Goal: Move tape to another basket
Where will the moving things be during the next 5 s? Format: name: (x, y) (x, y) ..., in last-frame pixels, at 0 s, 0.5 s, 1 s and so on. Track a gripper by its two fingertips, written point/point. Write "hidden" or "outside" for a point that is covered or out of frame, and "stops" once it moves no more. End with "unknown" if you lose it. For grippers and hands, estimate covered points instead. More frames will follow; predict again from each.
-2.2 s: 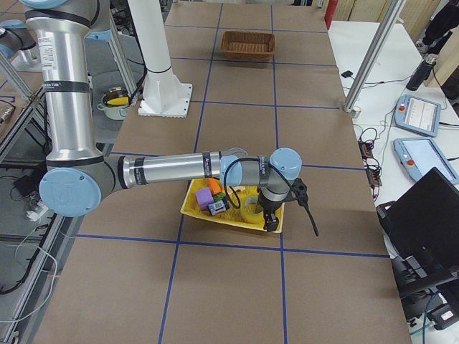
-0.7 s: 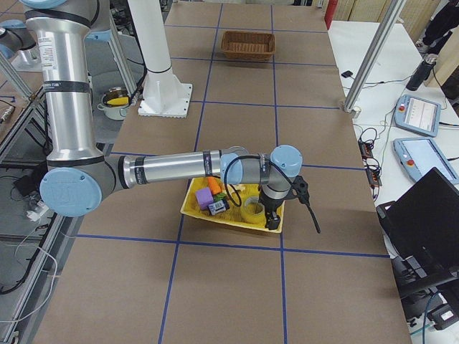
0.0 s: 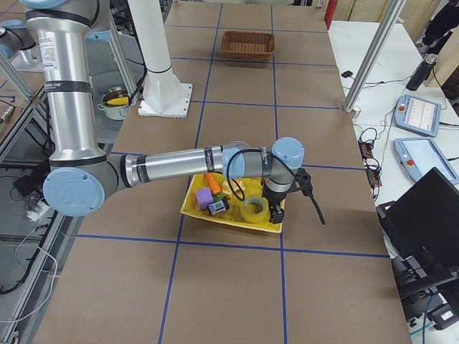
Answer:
yellow tape roll: (253, 209) (253, 209) (253, 209) (253, 209) (253, 209) (253, 209) (253, 209) (253, 209) (253, 207) (253, 198) (254, 188)
robot's right gripper: (264, 198)/(272, 220) (265, 198)/(272, 221) (267, 198)/(275, 220) (266, 192)/(276, 212) (267, 203)/(278, 222) (268, 204)/(279, 222) (264, 204)/(276, 222) (259, 205)/(270, 224) (254, 206)/(266, 224) (254, 210)/(263, 223) (258, 207)/(261, 211)

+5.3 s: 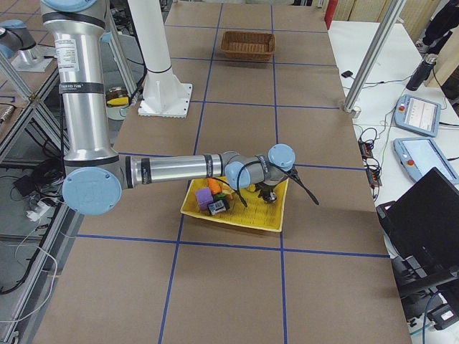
yellow tape roll: (254, 182) hidden hidden hidden (250, 61) (244, 49) (237, 37) (233, 32) stops
robot's left gripper: outside outside (270, 2)/(267, 6) (277, 11)/(278, 10) (272, 21)/(277, 14) (254, 31)/(258, 17) (240, 27)/(244, 10) (232, 28)/(236, 9) (231, 29)/(235, 9) (231, 26)/(233, 15) (228, 23)/(229, 18)
robot's right gripper: (257, 191)/(259, 195) (262, 159)/(264, 163) (275, 122)/(277, 126) (269, 92)/(270, 96) (251, 72)/(251, 76) (237, 56)/(236, 60) (233, 44)/(233, 49) (232, 42)/(231, 46) (228, 40)/(228, 45) (228, 39)/(227, 45) (231, 32)/(227, 50)

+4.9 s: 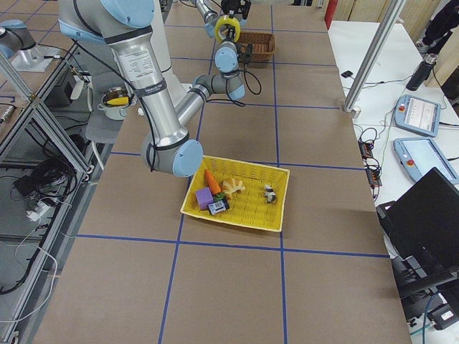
yellow tape roll: (227, 29) (241, 32) (254, 34) (260, 30) (258, 29) (255, 36) (251, 42) (250, 45) stops
robot's left gripper: (228, 23)/(229, 18) (229, 23)/(230, 18) (253, 31)/(254, 28) (263, 28)/(263, 27) (256, 31)/(256, 32) (250, 42)/(250, 43) (248, 45)/(248, 47) (252, 39)/(250, 45) (255, 32)/(253, 39) (258, 13)/(255, 19) outside/(254, 4)
robot's right gripper: (231, 33)/(228, 49) (231, 40)/(228, 60) (254, 63)/(254, 83) (287, 92)/(289, 113) (296, 123)/(302, 143) (293, 136)/(300, 155) (292, 138)/(299, 157) (292, 142)/(297, 162) (289, 164)/(297, 184) (268, 196)/(277, 217) (265, 196)/(273, 218)

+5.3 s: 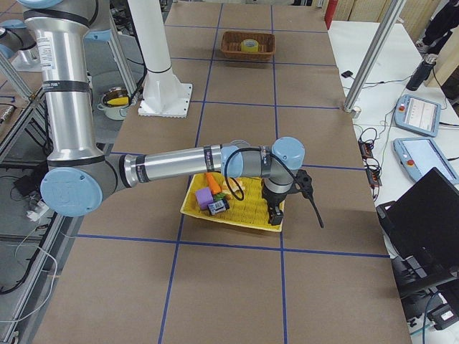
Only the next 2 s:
robot's right gripper: (264, 199)/(270, 222) (254, 206)/(258, 231) (251, 207)/(254, 232) stops

